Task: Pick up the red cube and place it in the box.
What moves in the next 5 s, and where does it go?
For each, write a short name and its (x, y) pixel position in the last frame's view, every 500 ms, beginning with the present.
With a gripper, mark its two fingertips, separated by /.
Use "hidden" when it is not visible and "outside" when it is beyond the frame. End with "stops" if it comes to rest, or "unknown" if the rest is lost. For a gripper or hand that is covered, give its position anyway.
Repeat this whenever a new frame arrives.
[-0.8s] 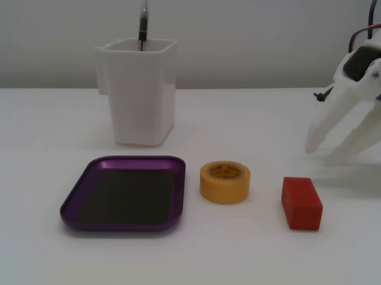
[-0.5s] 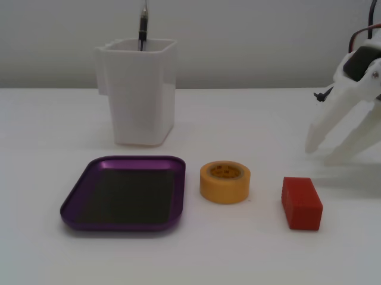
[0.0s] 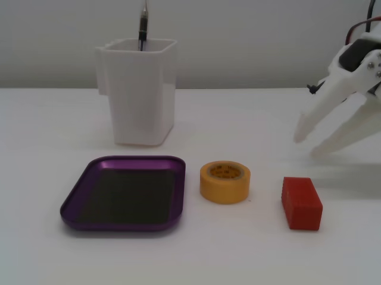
red block: (302, 203) (302, 203) (302, 203) (302, 203) (318, 203) (304, 171) (204, 141) (151, 157) (143, 172) (140, 175) (139, 175)
gripper: (314, 161)/(307, 156) (292, 82)/(274, 60) (323, 159)/(274, 155) (348, 208)/(297, 208) (343, 211)/(320, 211) (324, 198)/(313, 198) (187, 112)/(179, 107) (151, 173)/(143, 169) (153, 171)/(145, 168) (155, 149)/(122, 138) outside

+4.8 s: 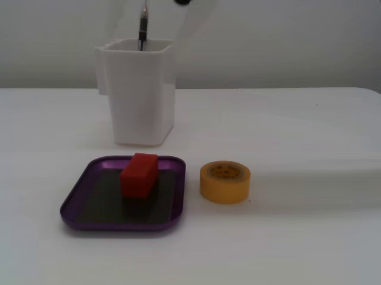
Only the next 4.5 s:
gripper: (162, 67)/(123, 52) outside (346, 74)/(310, 59) (341, 153)/(312, 134) (347, 176)/(324, 164) (353, 185)/(350, 184) stops

